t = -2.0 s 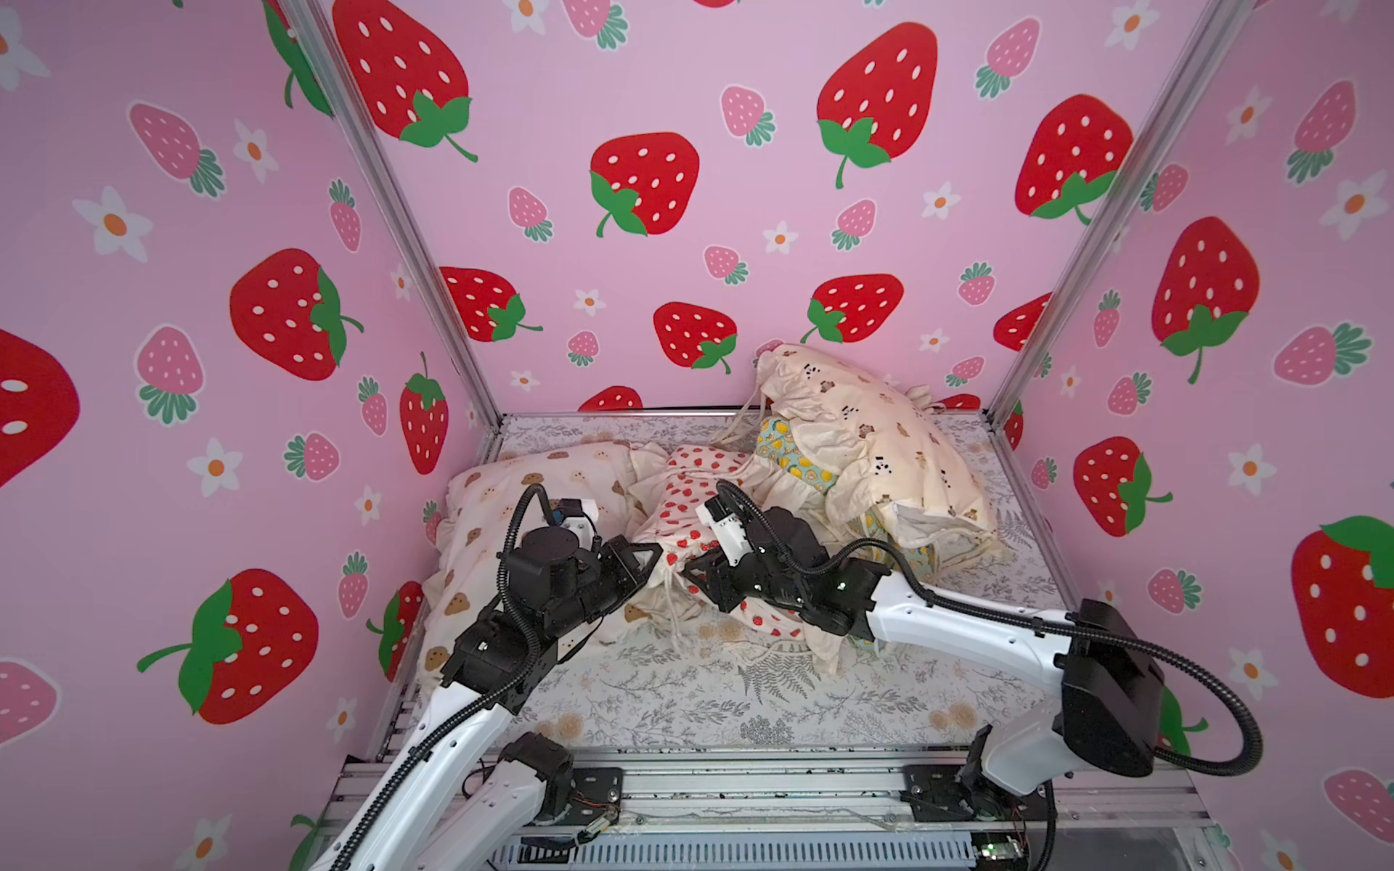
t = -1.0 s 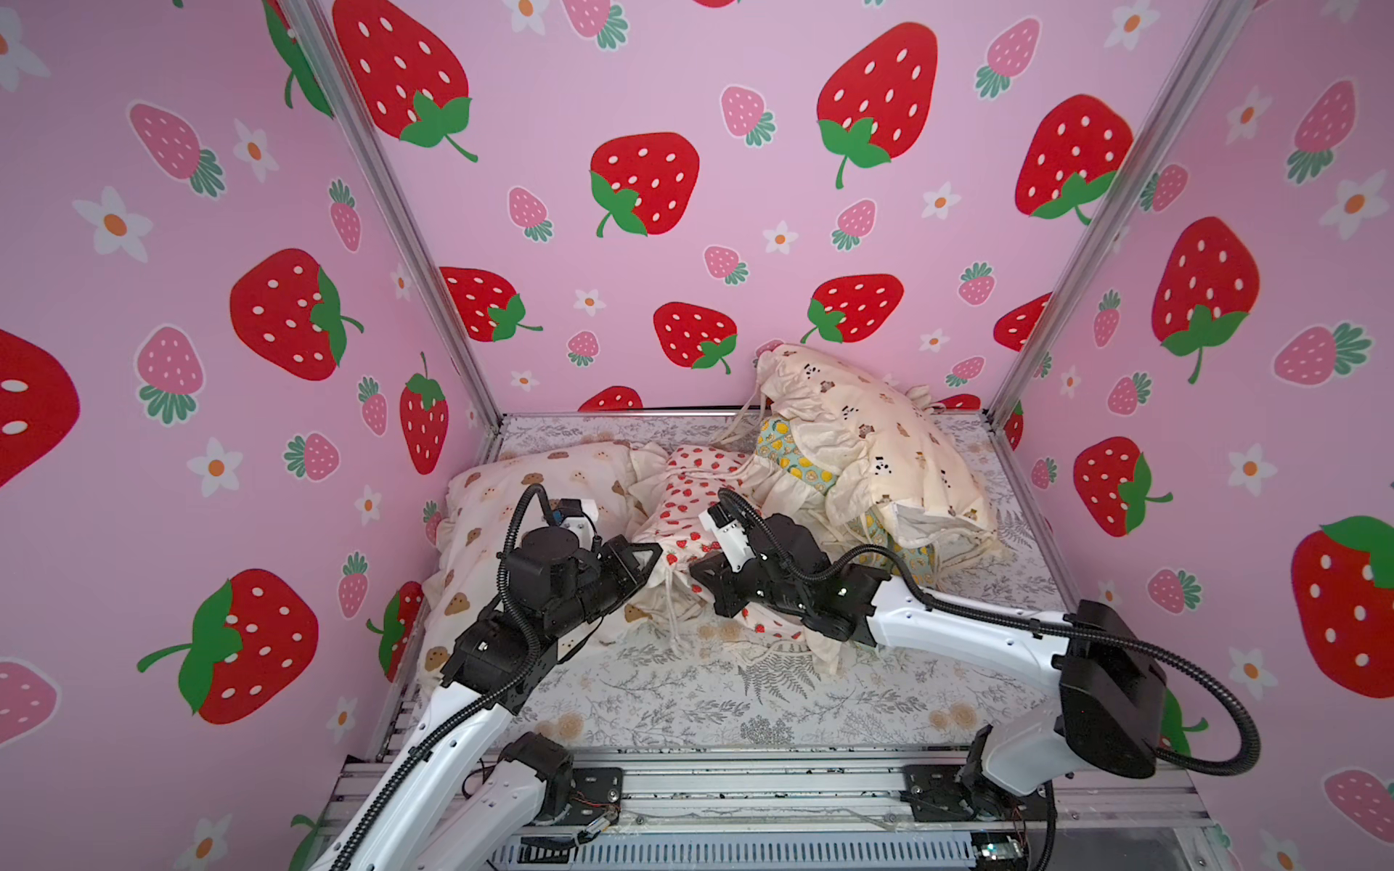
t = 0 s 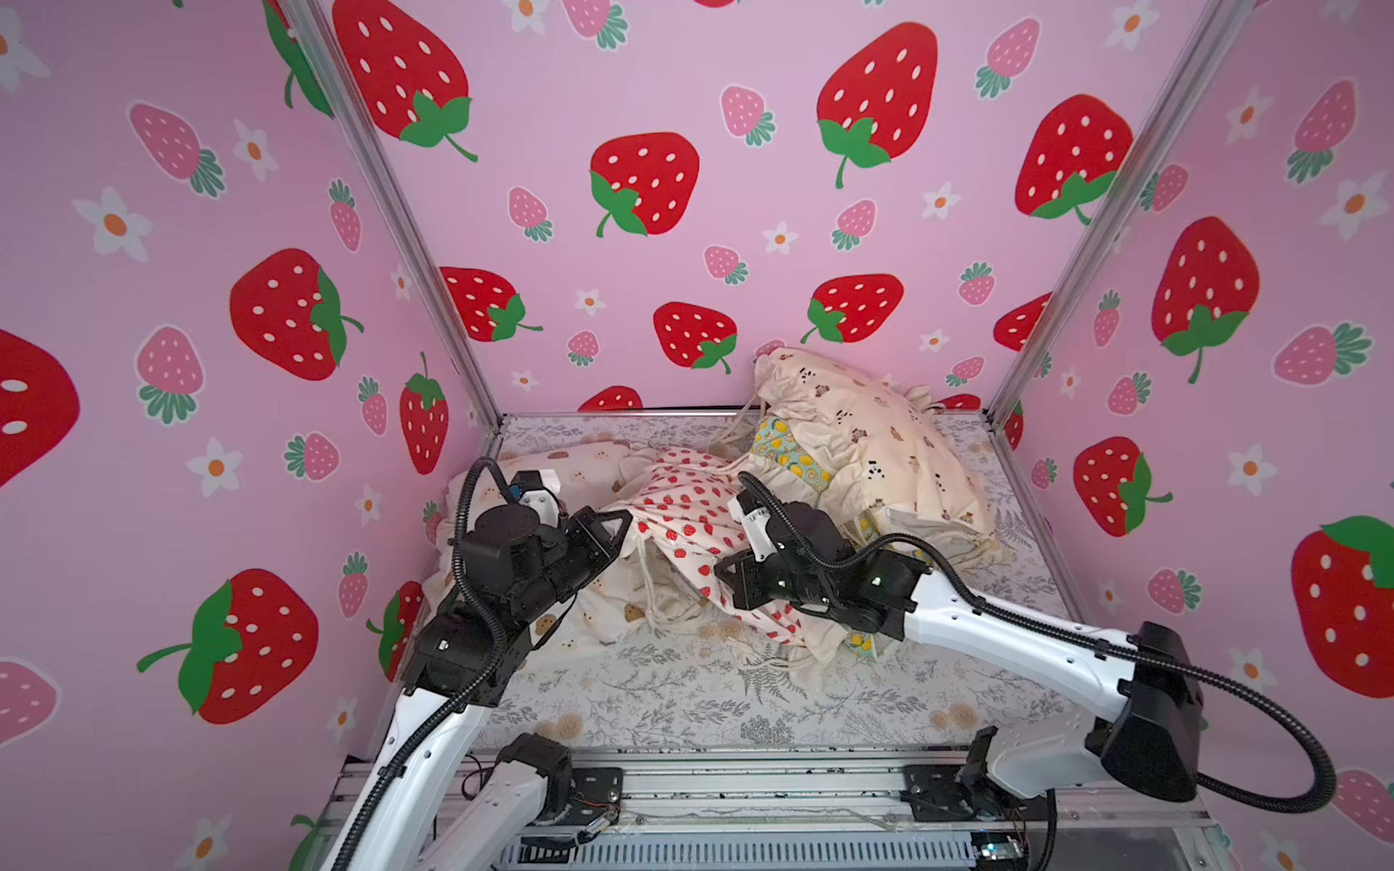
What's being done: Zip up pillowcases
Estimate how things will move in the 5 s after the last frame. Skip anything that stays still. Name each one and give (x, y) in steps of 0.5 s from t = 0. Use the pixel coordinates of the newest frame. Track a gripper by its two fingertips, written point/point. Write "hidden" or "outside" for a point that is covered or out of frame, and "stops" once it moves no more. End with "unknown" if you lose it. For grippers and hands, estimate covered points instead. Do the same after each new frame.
strawberry-print pillow: (723, 551) (709, 548) (702, 549) (698, 552) (697, 554) (695, 555) (680, 544) (676, 550) stops
robot's left gripper: (628, 515)/(629, 514) (603, 506)/(604, 506) (597, 508)/(597, 507) (593, 527)/(593, 526) (592, 530)/(593, 529) (594, 538)/(595, 537) (587, 549)/(587, 548) (588, 574)/(589, 573) stops
robot's right gripper: (718, 568)/(719, 567) (727, 586)/(728, 585) (729, 593)/(730, 592) (721, 615)/(738, 611) (754, 594)/(799, 599) (744, 559)/(770, 569) (719, 494)/(722, 495) (727, 534)/(754, 535) (712, 612)/(736, 600) (669, 641)/(683, 632) (657, 643)/(669, 635)

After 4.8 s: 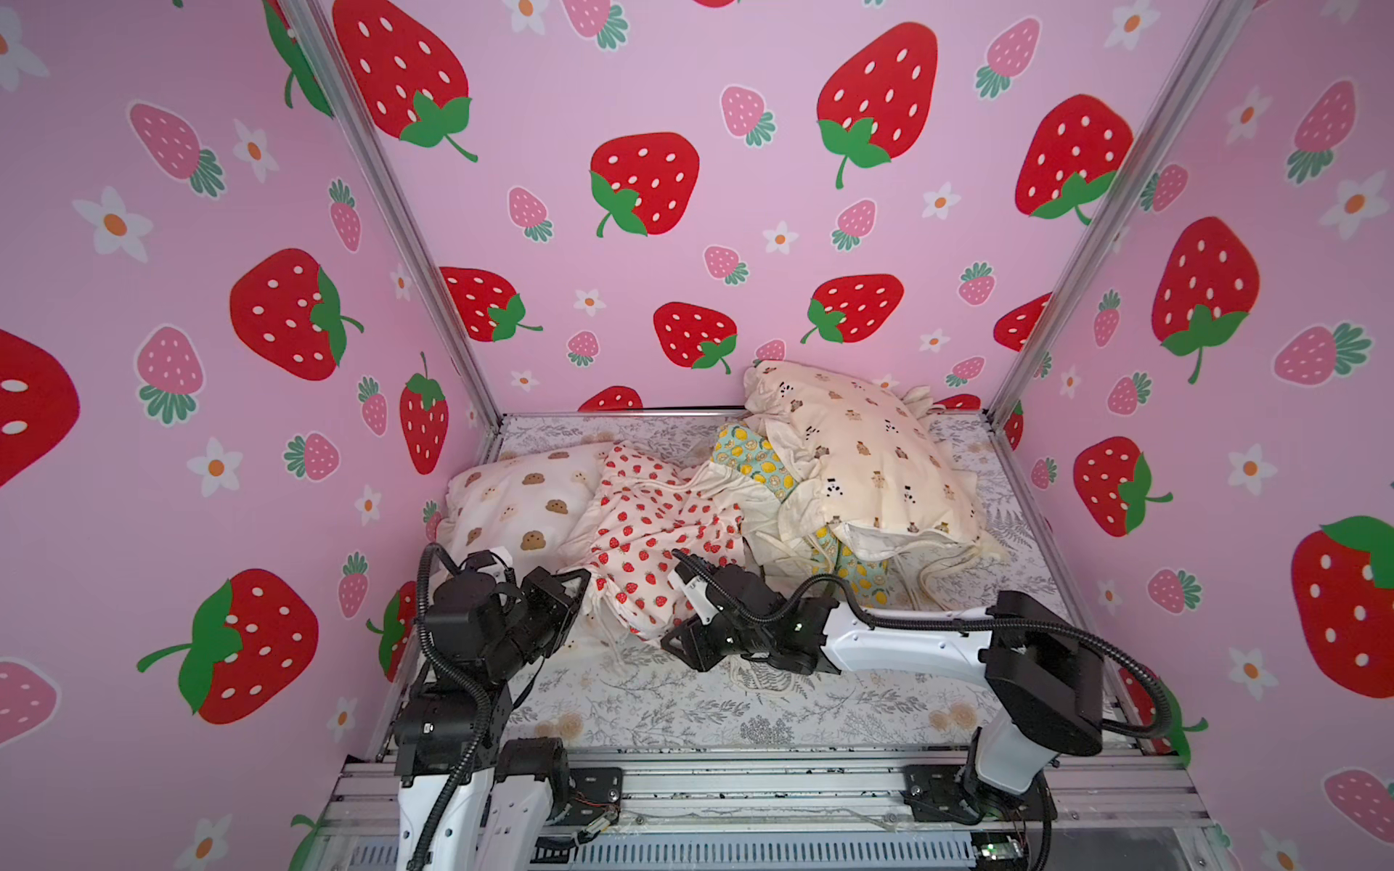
robot's right gripper: (662, 644)/(675, 635) (658, 646)/(668, 638) (656, 645)/(666, 637) (658, 641)/(669, 633) (659, 640)/(665, 635) (660, 638)/(663, 635) (666, 637)/(667, 635) (684, 635)/(685, 634) (699, 632)/(700, 632) (699, 629)/(700, 628) (668, 613)/(670, 612)

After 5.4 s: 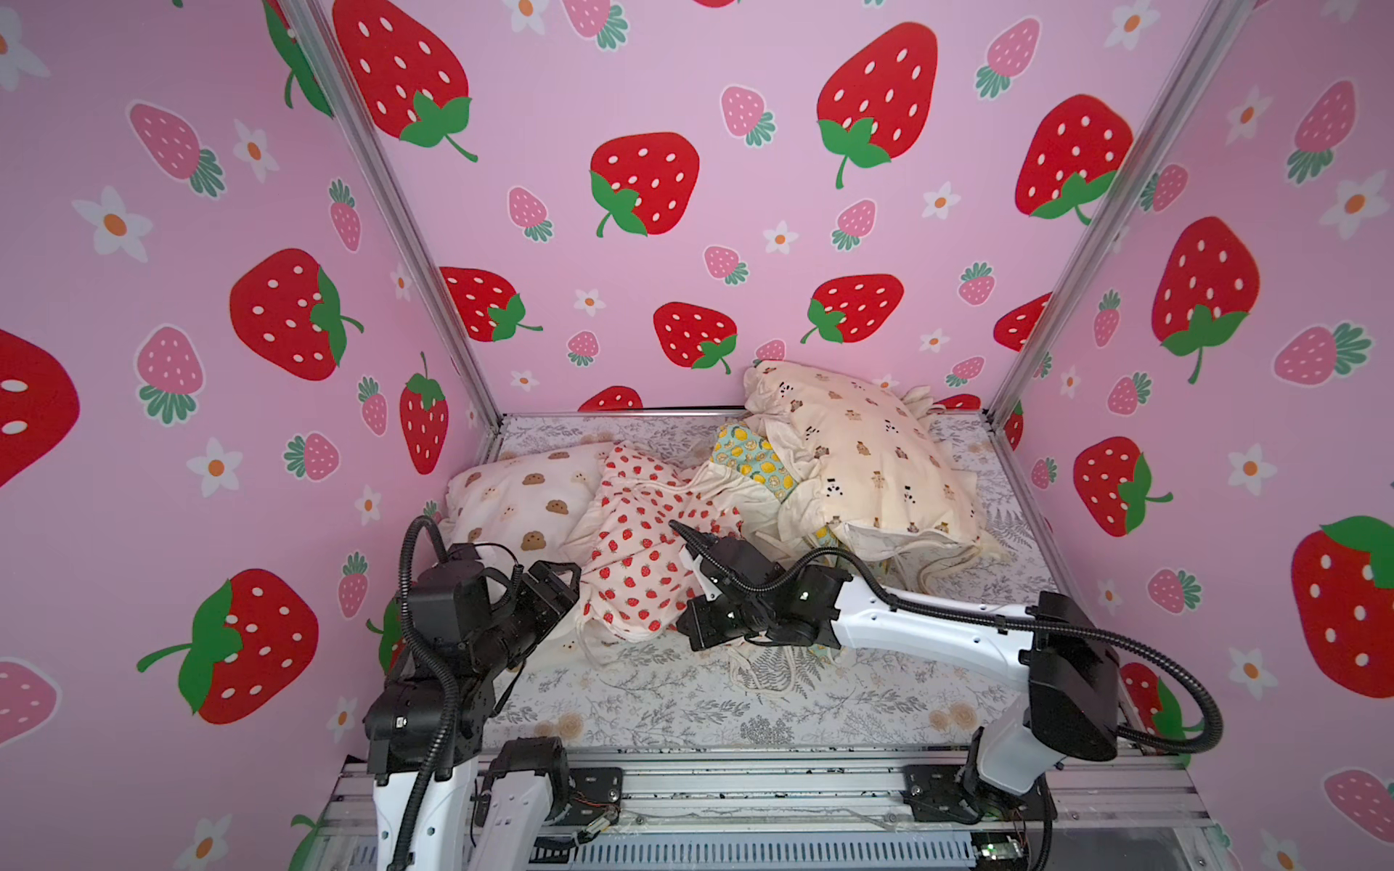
robot's left gripper: (549, 601)/(578, 568) (532, 633)/(568, 597) (586, 655)/(605, 617) (627, 650)/(646, 622) (634, 617)/(635, 617) (635, 614)/(635, 613) (635, 607)/(636, 606) stops
robot's right gripper: (678, 628)/(679, 627) (684, 626)/(685, 626) (682, 627)/(683, 627) (680, 627)/(682, 626) (684, 638)/(696, 632) (705, 634)/(732, 601) (689, 624)/(723, 579) (678, 609)/(716, 560) (686, 582)/(725, 541) (690, 607)/(726, 557) (676, 603)/(713, 552)

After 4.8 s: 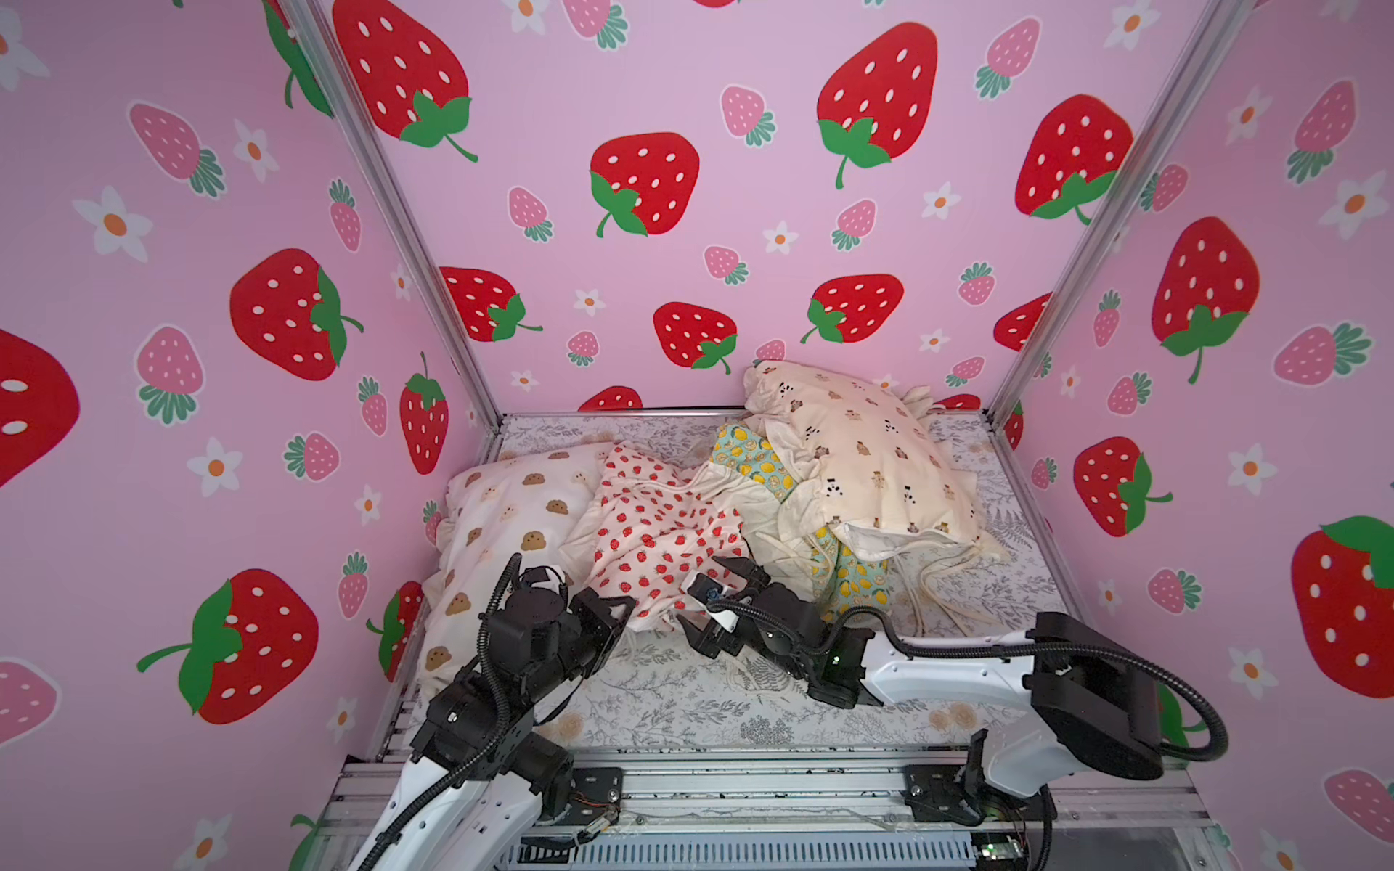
robot's left gripper: (632, 601)/(633, 601) (632, 602)/(632, 601) (630, 603)/(630, 602) (630, 599)/(631, 598) (631, 598)/(631, 597) (624, 608)/(624, 608) (588, 632)/(612, 611) (637, 632)/(660, 630) (667, 641)/(685, 643) (686, 649)/(703, 653) (671, 643)/(688, 645)
robot's right gripper: (679, 613)/(715, 560) (671, 575)/(711, 535) (696, 559)/(742, 524) (705, 626)/(741, 574) (688, 625)/(708, 610) (707, 636)/(748, 614) (720, 620)/(736, 611) (716, 614)/(721, 612) stops

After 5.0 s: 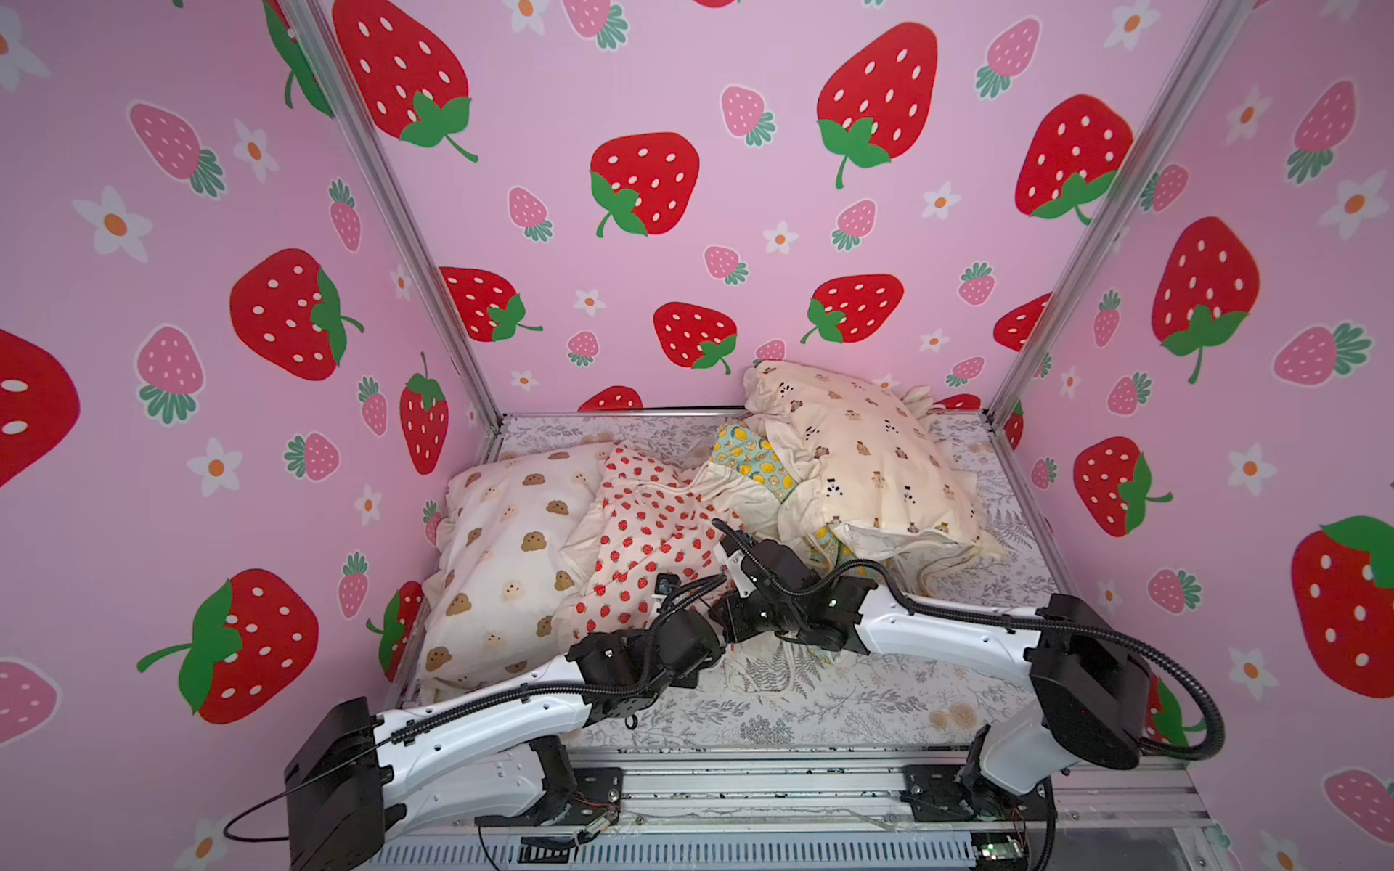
robot's left gripper: (671, 643)/(688, 645) (669, 629)/(684, 630) (667, 630)/(675, 630) (669, 617)/(672, 616) (672, 612)/(672, 612) (657, 650)/(657, 650) (660, 657)/(671, 658) (626, 661)/(657, 652) (626, 650)/(643, 636) (632, 623)/(633, 622) (639, 609)/(640, 608)
robot's right gripper: (710, 614)/(711, 613) (709, 616)/(710, 616) (709, 614)/(710, 613) (709, 612)/(711, 612) (714, 607)/(715, 606) (723, 596)/(725, 596) (724, 598)/(725, 597) (722, 599)/(724, 599) (722, 603)/(723, 602) (716, 606)/(731, 598) (700, 628)/(736, 583)

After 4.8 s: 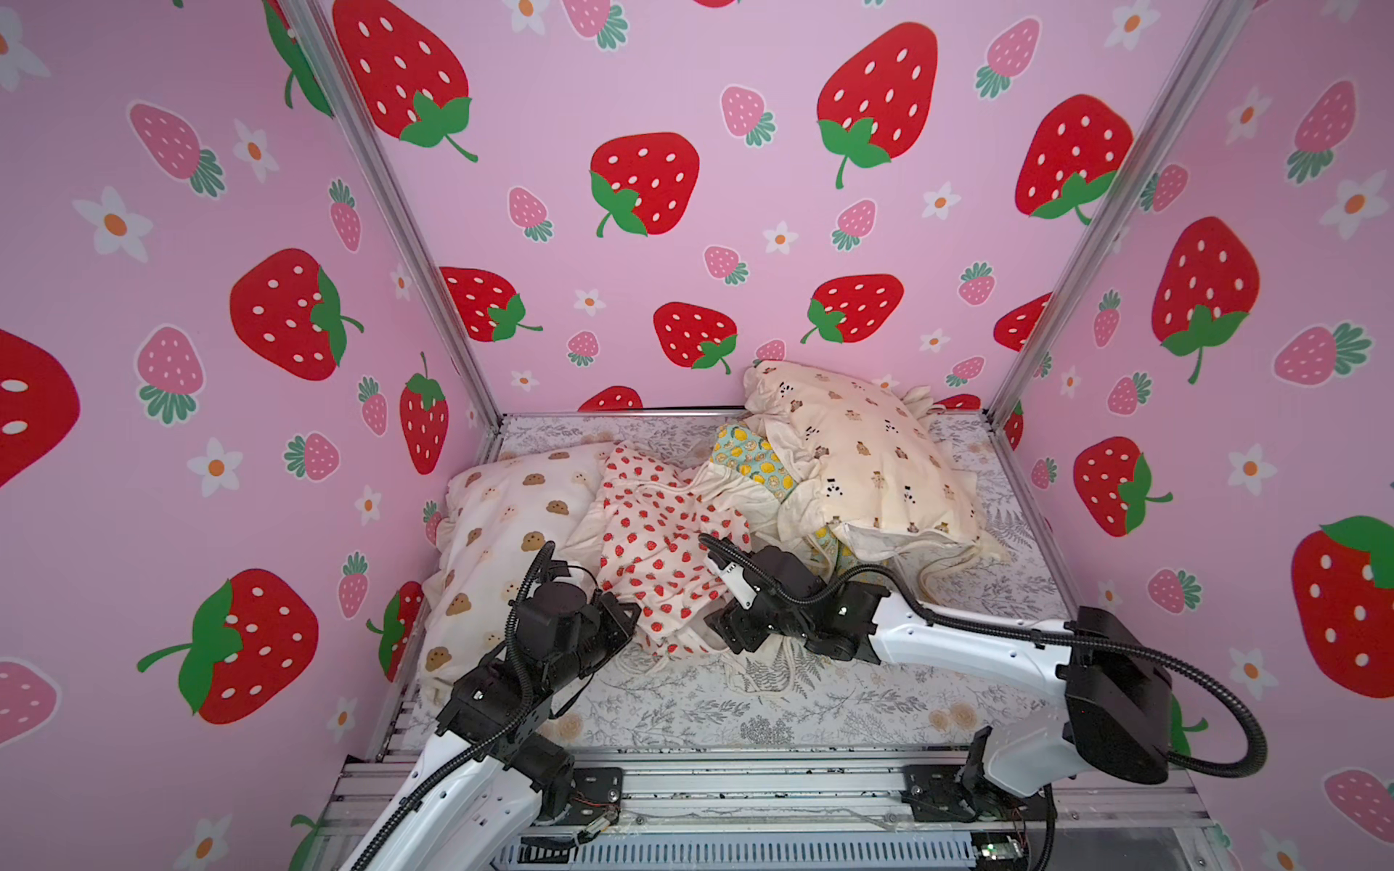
robot's right gripper: (706, 622)/(735, 590) (700, 638)/(735, 584) (689, 640)/(722, 582) (682, 617)/(714, 560) (684, 592)/(716, 540) (702, 609)/(735, 561) (666, 647)/(686, 629) (651, 644)/(666, 633) (649, 634)/(660, 627) (654, 627)/(656, 626) (667, 629)/(669, 628)

